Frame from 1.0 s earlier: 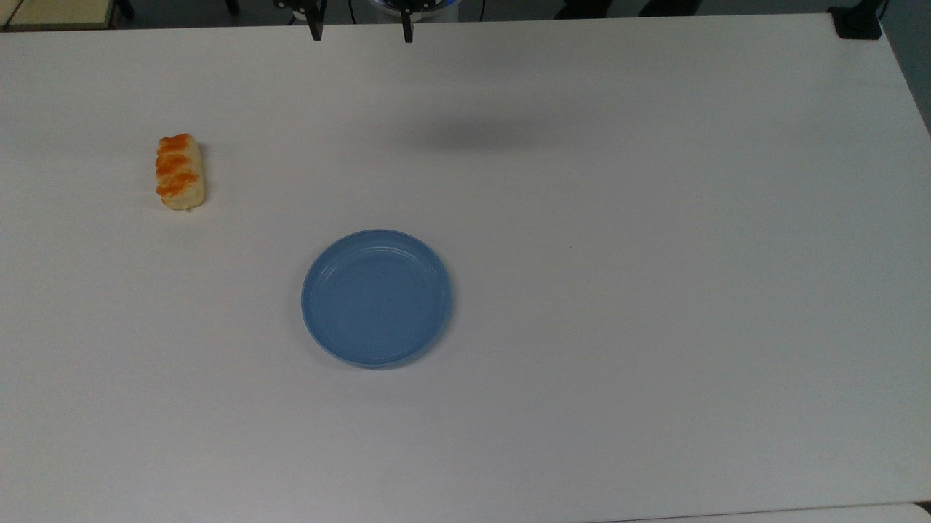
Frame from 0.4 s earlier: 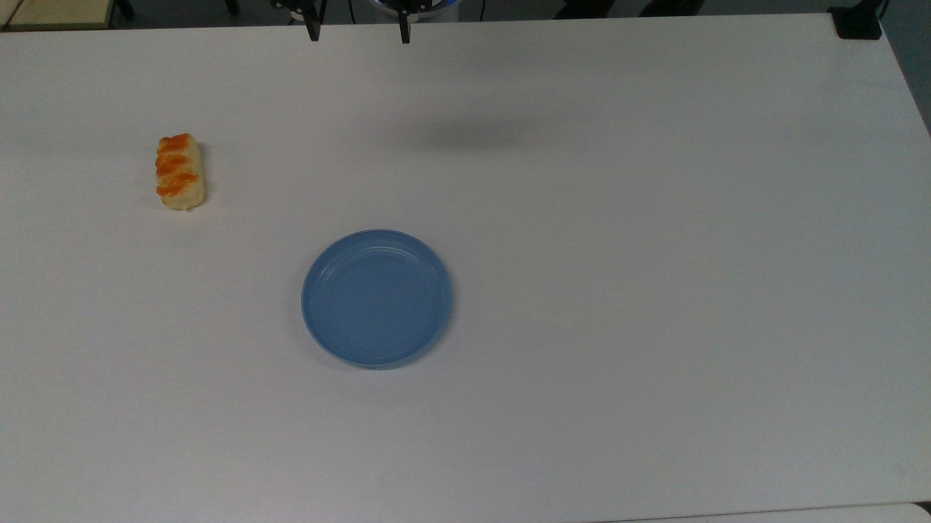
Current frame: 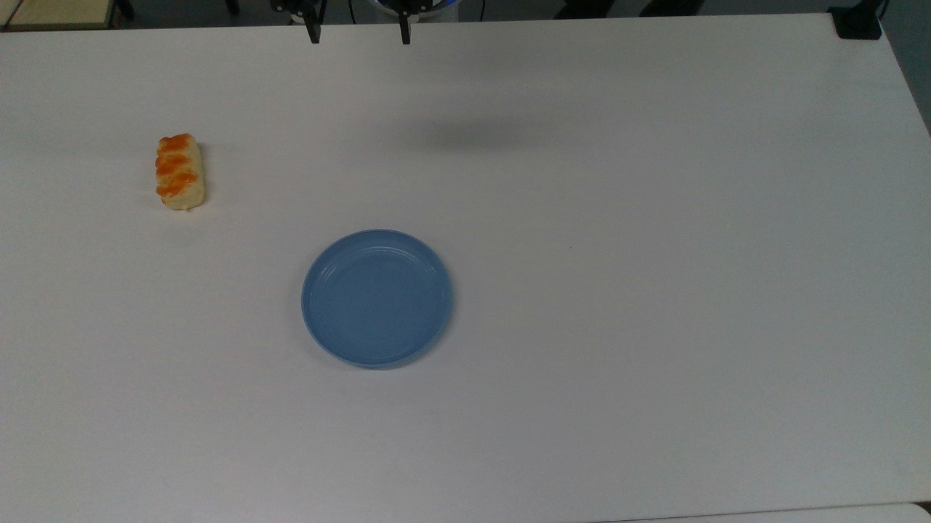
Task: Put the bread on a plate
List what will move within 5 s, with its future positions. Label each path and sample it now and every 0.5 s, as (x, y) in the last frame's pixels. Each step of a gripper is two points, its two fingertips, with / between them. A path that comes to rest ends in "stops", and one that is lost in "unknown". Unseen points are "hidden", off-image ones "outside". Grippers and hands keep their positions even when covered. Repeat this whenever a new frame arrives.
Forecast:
golden bread roll: (180, 171) (180, 171) (180, 171) (180, 171) (180, 171) (180, 171) (177, 177) (174, 187) (235, 223) (323, 259) (370, 288)
gripper: (319, 36)/(401, 37) (271, 71)/(349, 66) (168, 101)/(243, 97) (140, 123)/(208, 117) (142, 149)/(205, 143) (141, 167)/(203, 161) (158, 176)/(193, 172) (157, 184)/(184, 181) (216, 219)/(244, 217) (314, 255)/(344, 254) (358, 280)/(387, 278)

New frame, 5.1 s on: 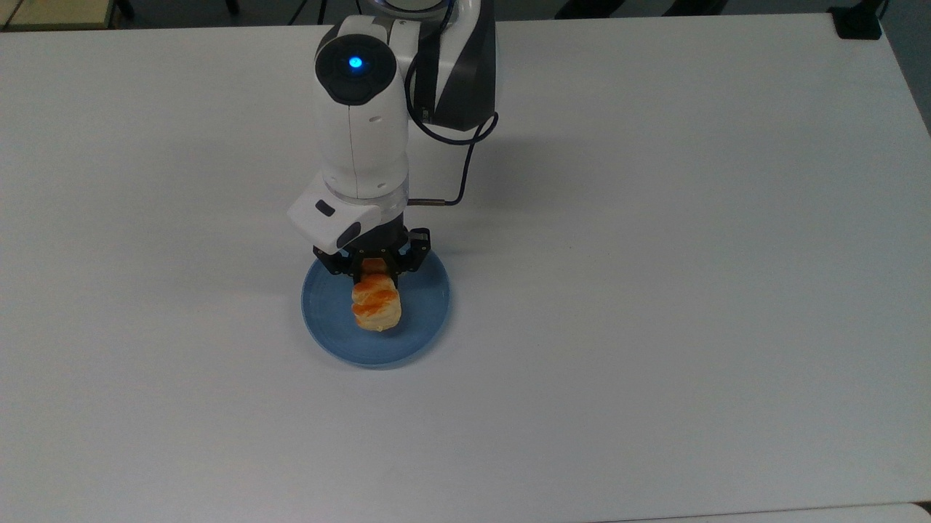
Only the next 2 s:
golden bread roll: (375, 293) (385, 308) stops
gripper: (360, 284)/(392, 283) (341, 284)/(409, 283) (324, 187)/(400, 190) (337, 62)/(419, 68) (351, 26)/(434, 28)

